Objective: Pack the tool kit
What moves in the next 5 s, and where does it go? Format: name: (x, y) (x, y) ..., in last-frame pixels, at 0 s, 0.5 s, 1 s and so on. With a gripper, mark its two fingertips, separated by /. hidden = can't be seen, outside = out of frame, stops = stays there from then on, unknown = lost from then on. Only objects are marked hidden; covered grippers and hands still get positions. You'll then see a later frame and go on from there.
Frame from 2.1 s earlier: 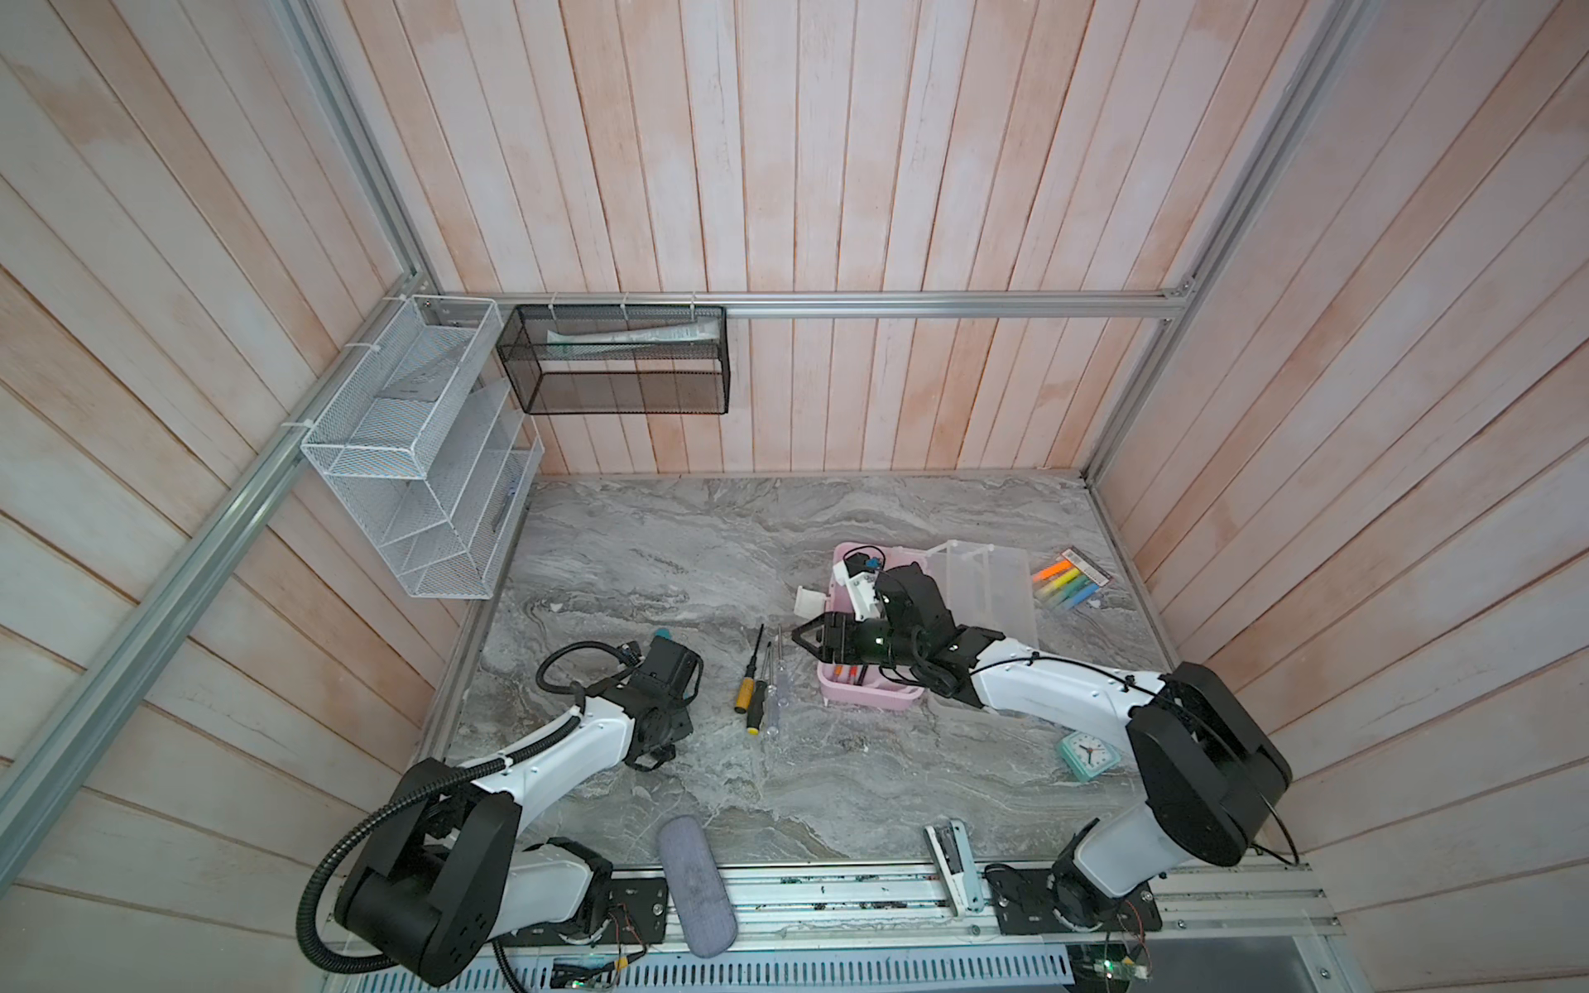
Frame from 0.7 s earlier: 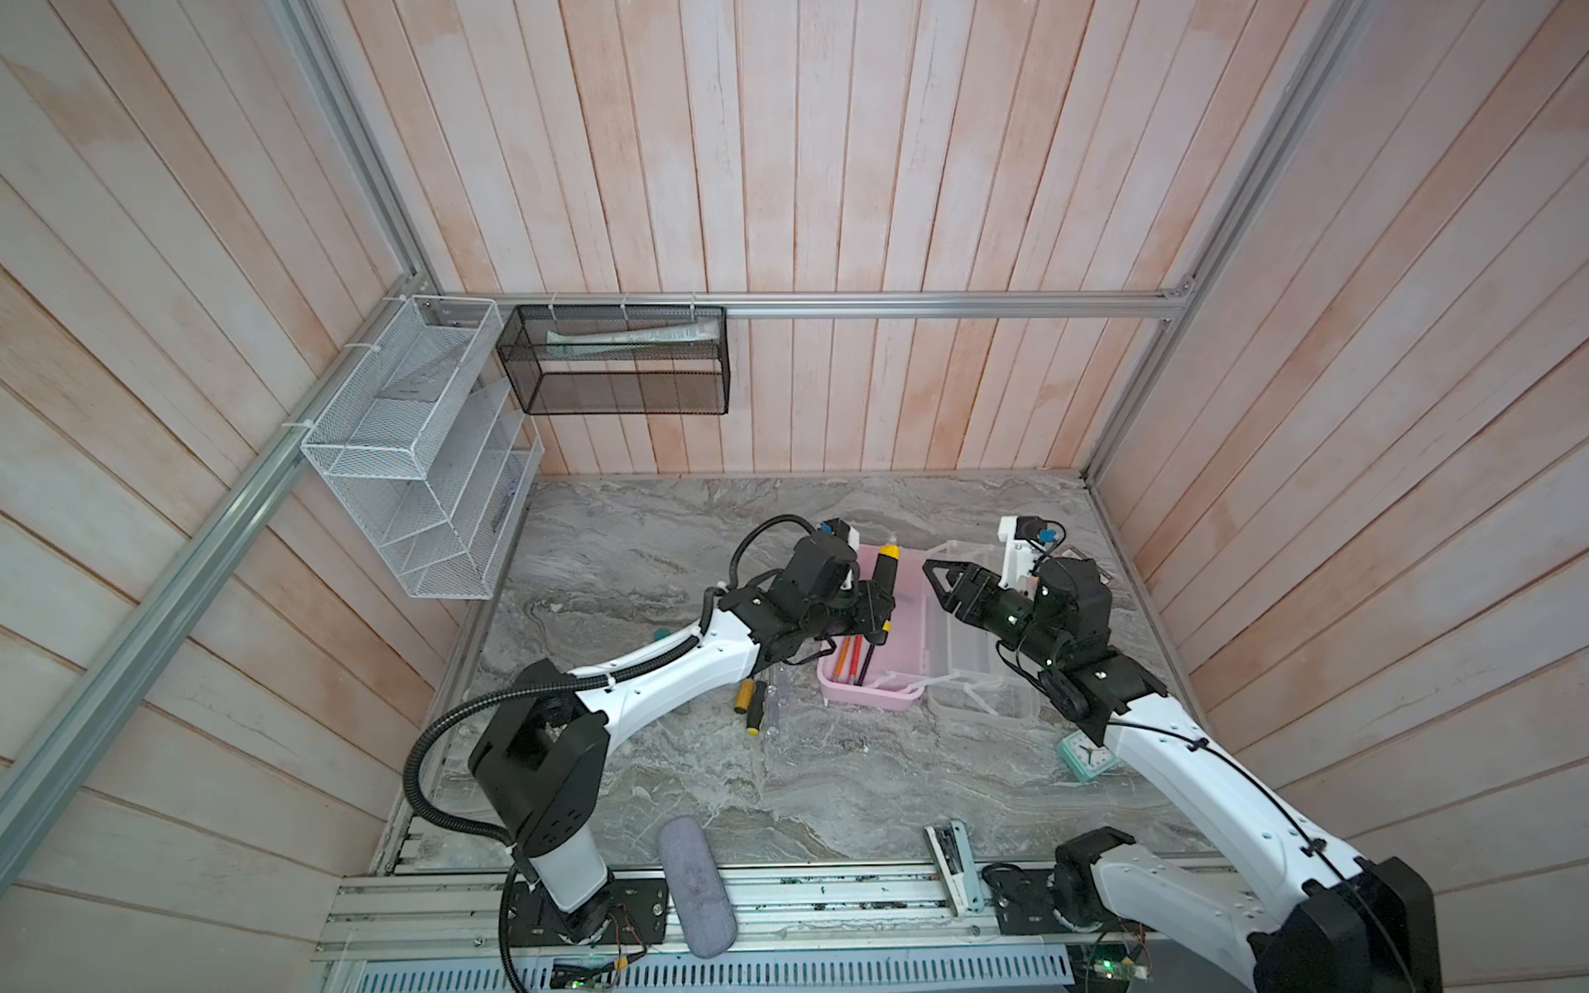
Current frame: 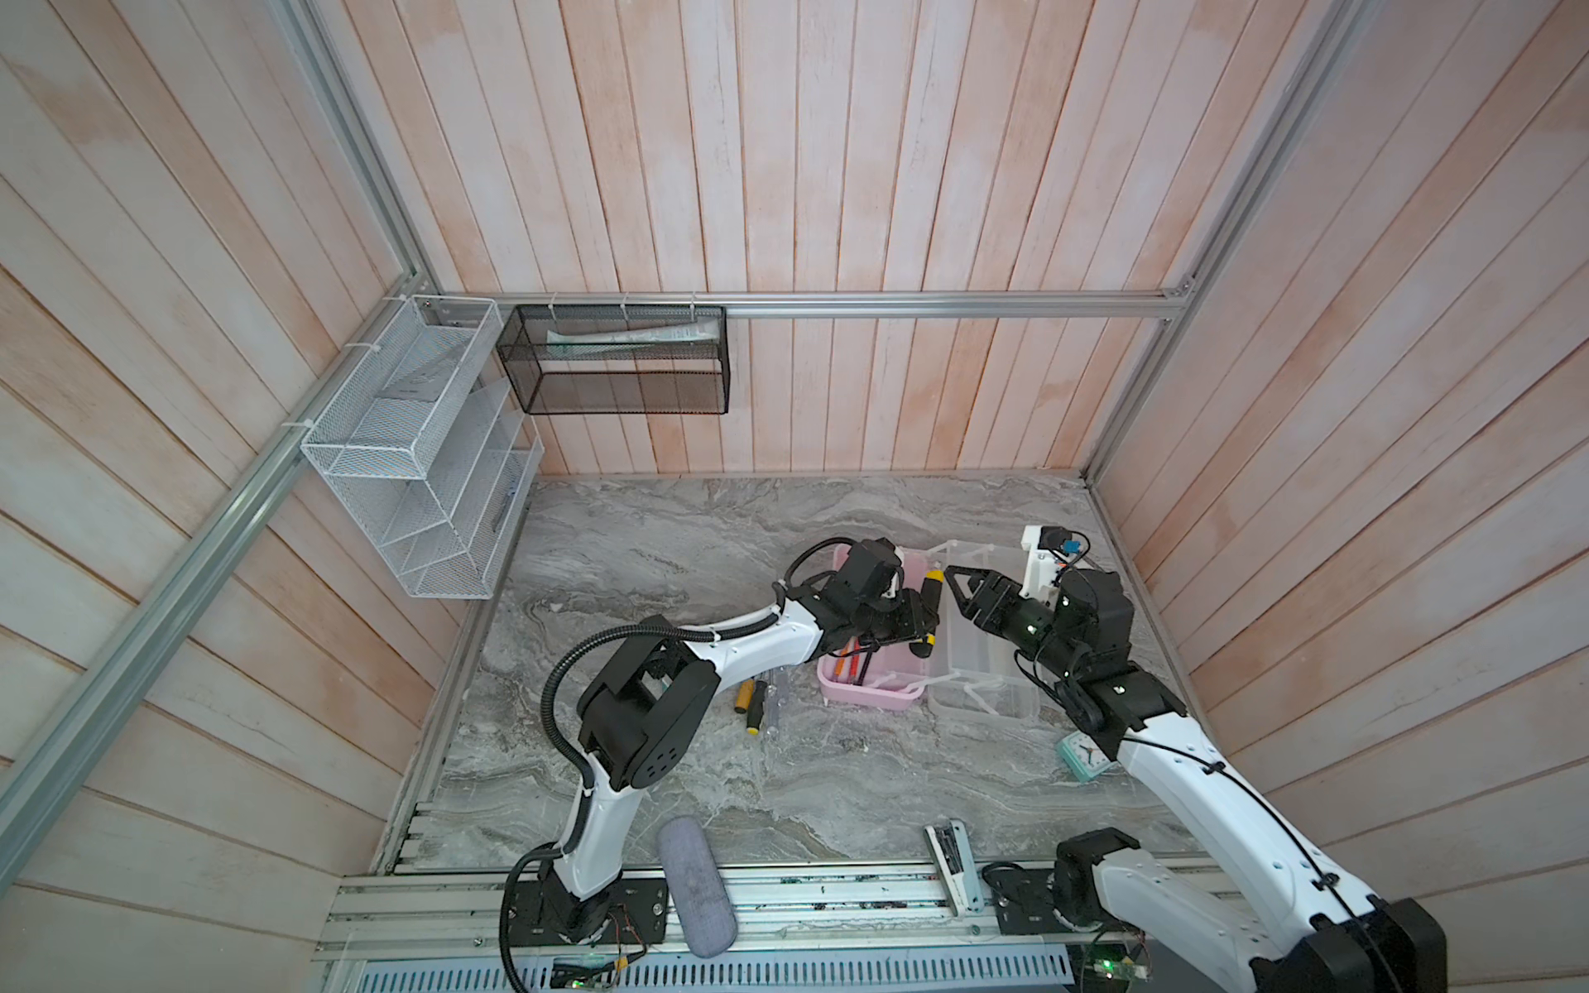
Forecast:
teal utility knife: hidden hidden (670, 668) (670, 668) (670, 668) (670, 668) (673, 664) (701, 642) (803, 600) (912, 605) (924, 611)
robot's left gripper: (918, 625)/(937, 620) (908, 610)/(933, 603) (743, 597)/(786, 591) (655, 664)/(698, 651) (653, 672)/(688, 661) (659, 676)/(684, 669) (663, 674)/(678, 669) (665, 654)/(681, 648) (802, 596)/(818, 596) (903, 611)/(919, 611) (913, 612)/(934, 611)
robot's right gripper: (948, 570)/(968, 579) (947, 576)/(967, 586) (880, 575)/(904, 578) (798, 638)/(824, 637) (787, 645)/(811, 644) (785, 643)/(810, 642) (789, 636)/(813, 636) (794, 627)/(817, 628) (894, 546)/(919, 550) (935, 559)/(960, 566) (939, 573)/(964, 581)

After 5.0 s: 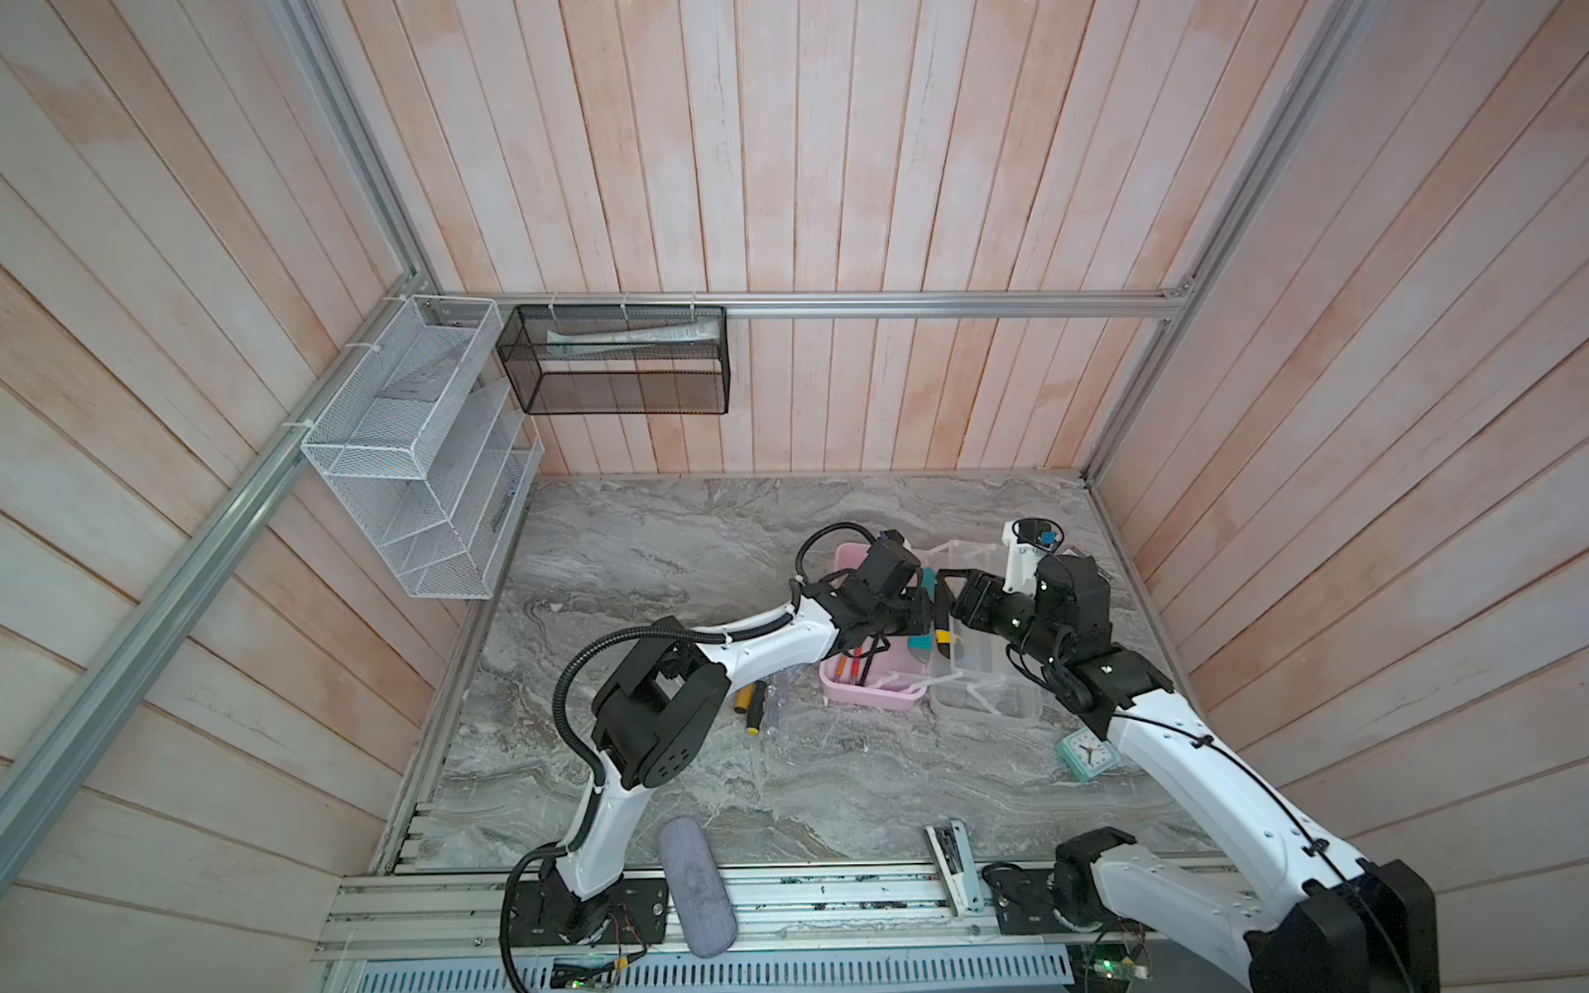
orange-handled screwdriver: (750, 670) (750, 670) (750, 670) (750, 670) (750, 670) (750, 670) (750, 669) (761, 644) (830, 576) (943, 575) (966, 590)
robot's left gripper: (913, 612)/(934, 611) (889, 603)/(919, 603) (748, 627)/(785, 628) (725, 666)/(755, 667) (731, 674)/(756, 675) (735, 679)/(754, 680) (738, 675)/(749, 676) (729, 665)/(740, 665) (827, 584)/(837, 584) (948, 591)/(958, 591) (972, 606)/(981, 605)
robot's right gripper: (939, 573)/(964, 581) (937, 568)/(961, 575) (834, 607)/(859, 607) (810, 628)/(834, 628) (810, 632)/(834, 633) (811, 636)/(836, 637) (814, 634)/(837, 635) (815, 629)/(838, 631) (906, 554)/(927, 561) (999, 557)/(1021, 570) (999, 579)/(1020, 592)

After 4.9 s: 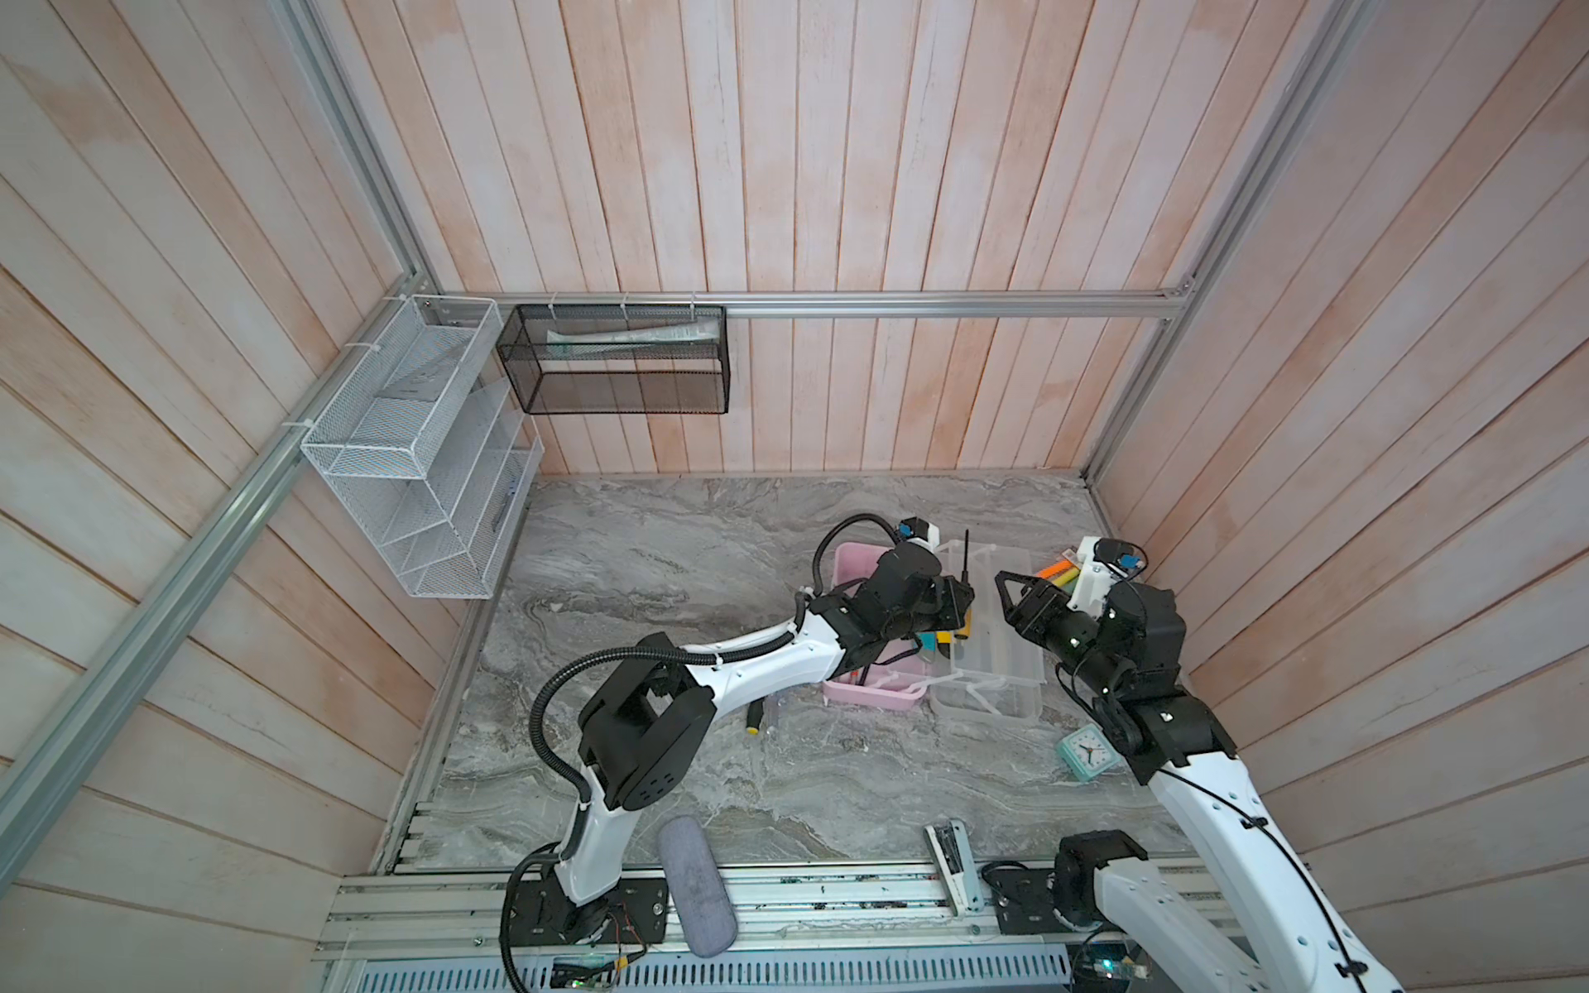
orange-handled screwdriver: (963, 586) (973, 602) (983, 618) hidden (983, 618) (983, 618) (983, 618) (983, 618) (983, 618) hidden (983, 618)
black and yellow screwdriver: (760, 688) (760, 688) (760, 688) (760, 688) (760, 688) (760, 688) (760, 688) (760, 688) hidden (801, 583) (948, 576)
robot's left gripper: (963, 596)/(972, 595) (972, 616)/(989, 614) (951, 604)/(977, 605) (802, 577)/(844, 585) (736, 682)/(772, 689) (743, 693)/(769, 697) (745, 699)/(765, 702) (749, 698)/(762, 700) (732, 691)/(742, 692) (797, 594)/(807, 593) (952, 591)/(962, 592)
robot's right gripper: (1000, 575)/(1022, 588) (996, 589)/(1017, 601) (993, 583)/(1014, 595) (886, 609)/(910, 612) (851, 631)/(875, 633) (847, 630)/(871, 632) (845, 627)/(869, 630) (848, 626)/(871, 629) (849, 619)/(872, 622) (927, 566)/(947, 574) (1012, 563)/(1033, 576)

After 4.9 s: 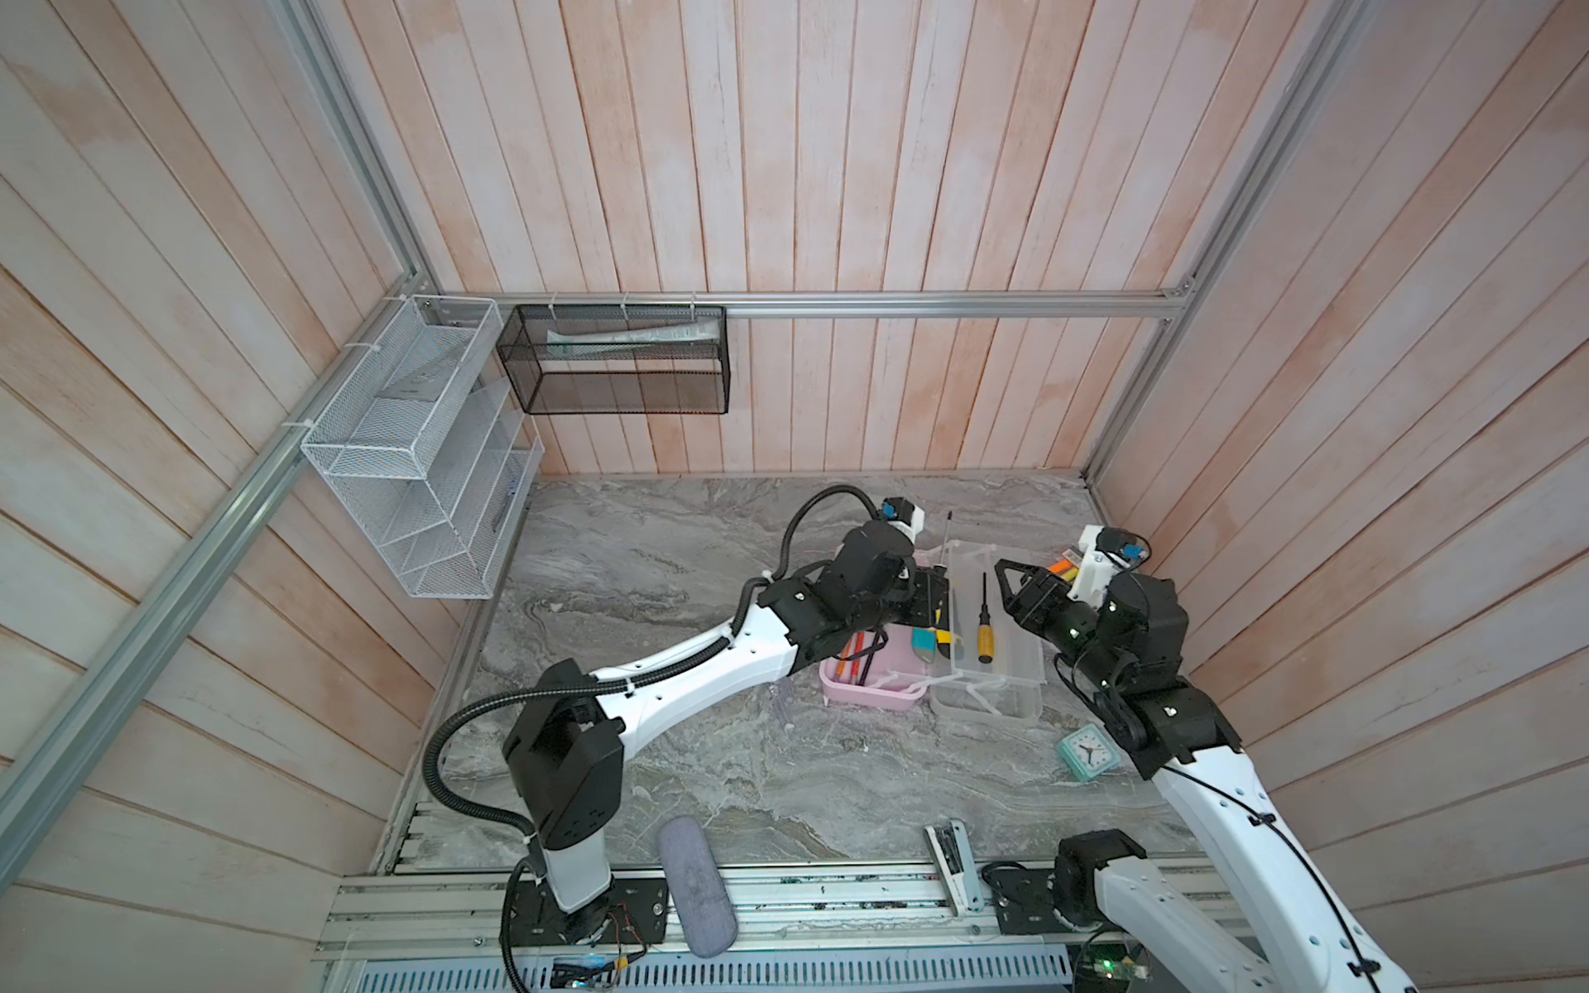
black and yellow screwdriver: (944, 571) (965, 593) (973, 604) (989, 608) (1016, 608) (1023, 622) stops
robot's left gripper: (935, 584)/(945, 585) (962, 604)/(972, 605) (976, 622)/(986, 622) (986, 618)/(995, 618) (1016, 616)/(1026, 615) (1011, 628)/(1023, 625) (1003, 623)/(1026, 621) (811, 592)/(840, 590) (745, 686)/(771, 682) (754, 695)/(778, 691) (766, 683)/(788, 681)
robot's right gripper: (999, 564)/(1021, 576) (1011, 567)/(1032, 580) (1006, 574)/(1026, 588) (1009, 574)/(1030, 587) (1025, 569)/(1044, 583) (1026, 565)/(1047, 580) (1024, 565)/(1045, 580) (906, 576)/(931, 581) (832, 628)/(857, 629) stops

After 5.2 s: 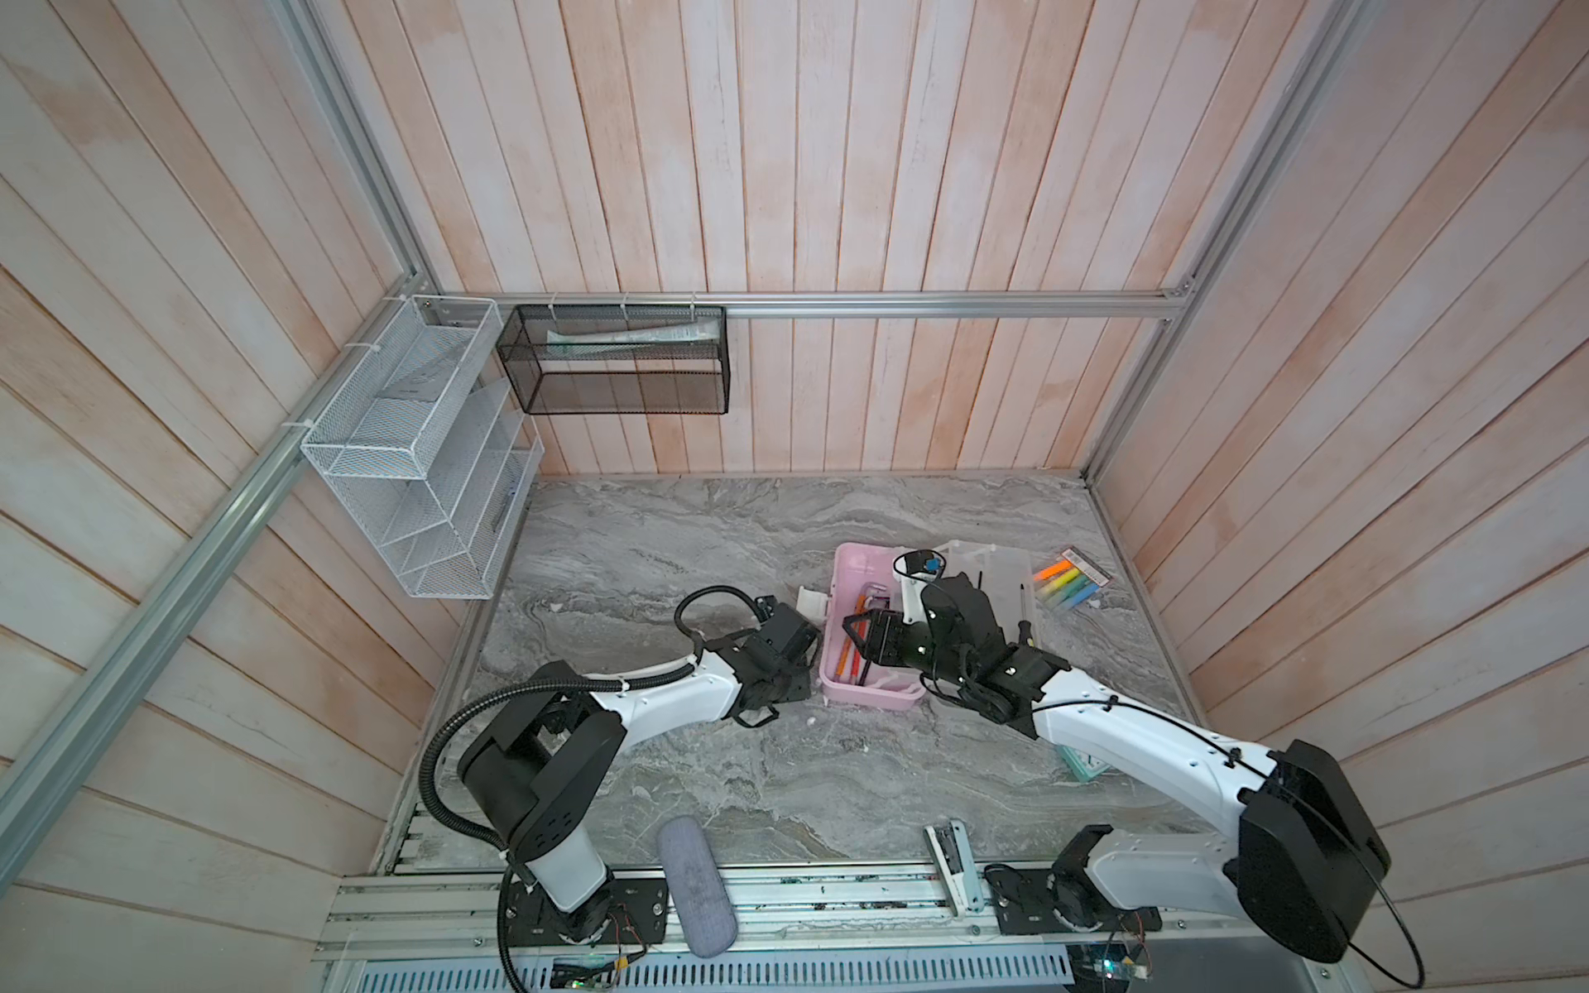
robot's left gripper: (776, 680)/(798, 678) (786, 689)/(795, 688) (787, 686)/(794, 685) (773, 678)/(780, 677) (796, 640)/(803, 639) (923, 585)/(929, 585) (989, 591)/(996, 592) (966, 604)/(976, 606) (942, 596)/(965, 600) (777, 612)/(814, 611) (762, 662)/(796, 660)
robot's right gripper: (845, 622)/(869, 625) (862, 623)/(885, 627) (863, 621)/(884, 625) (863, 619)/(884, 624) (899, 590)/(917, 597) (1003, 552)/(1023, 563) (1029, 555)/(1049, 567) (1024, 568)/(1044, 581) (1018, 565)/(1037, 577) (914, 576)/(940, 580) (895, 581)/(921, 585)

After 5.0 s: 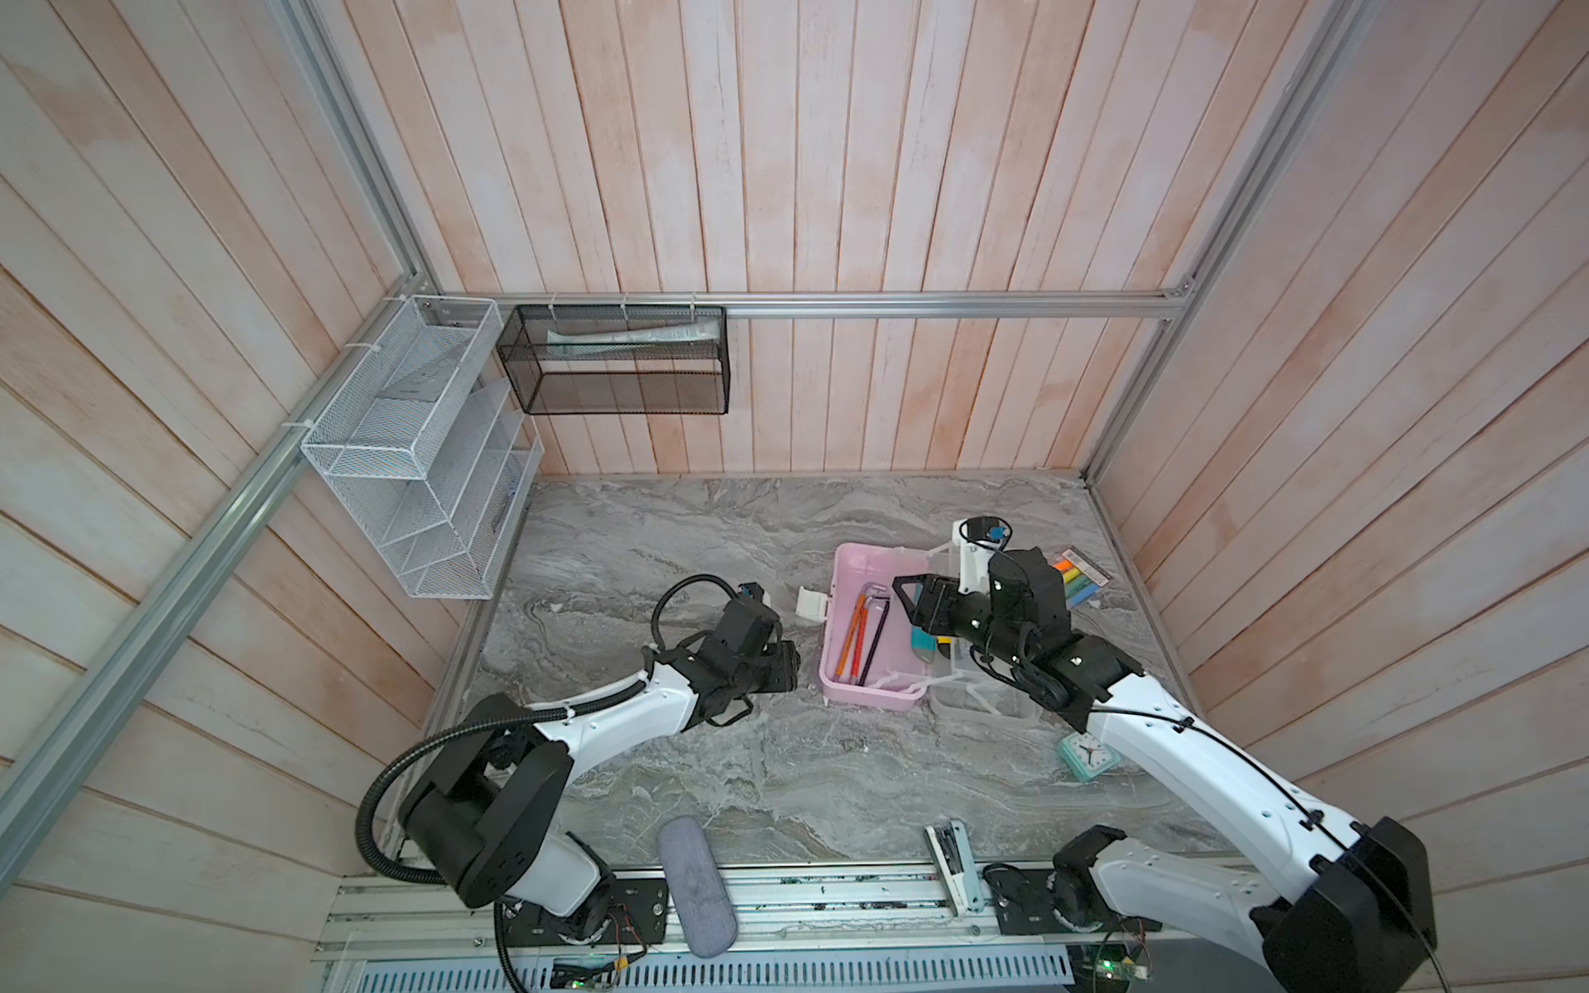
robot's left gripper: (764, 663)/(798, 661) (777, 671)/(810, 673) (789, 663)/(822, 666) (795, 658)/(815, 661) (793, 659)/(801, 660) (777, 667)/(785, 667) (852, 588)/(860, 588) (998, 601)/(1006, 601) (1017, 609)/(1024, 609) (1017, 620)/(1025, 619) (1017, 621)/(1031, 620)
robot's right gripper: (895, 581)/(921, 585) (898, 579)/(924, 583) (907, 578)/(933, 583) (912, 578)/(937, 584) (912, 578)/(936, 584) (912, 578)/(936, 584) (982, 552)/(1005, 564) (1060, 552)/(1082, 570) stops

